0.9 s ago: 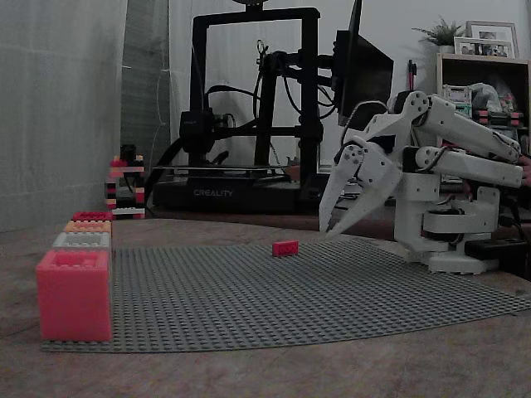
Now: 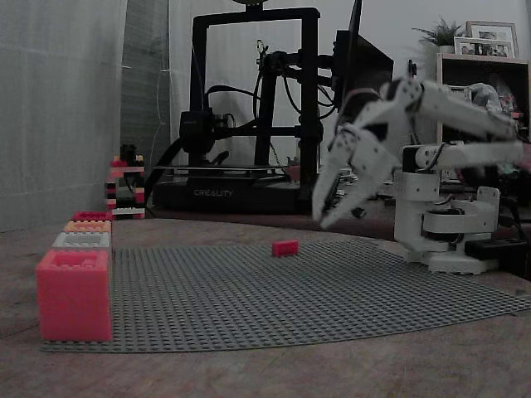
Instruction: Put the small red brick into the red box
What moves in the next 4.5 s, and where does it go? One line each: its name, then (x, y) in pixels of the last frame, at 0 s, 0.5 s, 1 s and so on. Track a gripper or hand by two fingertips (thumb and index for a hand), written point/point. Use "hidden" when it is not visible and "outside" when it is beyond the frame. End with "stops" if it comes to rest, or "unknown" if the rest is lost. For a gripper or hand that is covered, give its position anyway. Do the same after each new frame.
small red brick: (285, 248) (285, 248) (285, 248) (285, 248) (255, 232) (179, 191) (115, 181) (91, 209) hidden hidden
human hand on the left: outside outside (457, 167)/(452, 173) (457, 169)/(453, 175) (448, 163)/(443, 168) (428, 142)/(423, 147) (423, 142)/(418, 147) outside outside outside
human hand on the right: (521, 158)/(518, 148) (503, 136)/(499, 139) (492, 125)/(489, 134) (491, 124)/(488, 133) (489, 121)/(483, 132) (485, 116)/(477, 129) (477, 124)/(471, 133) (474, 127)/(468, 136) (493, 138)/(488, 145) (518, 150)/(512, 155)
gripper: (322, 227)/(321, 227) (280, 215)/(269, 211) (287, 239)/(275, 237) (293, 245)/(281, 243) (293, 254)/(287, 253) (205, 204)/(200, 202) (109, 182)/(106, 178) (98, 201)/(95, 196) (103, 195)/(101, 192) (267, 212)/(267, 212)

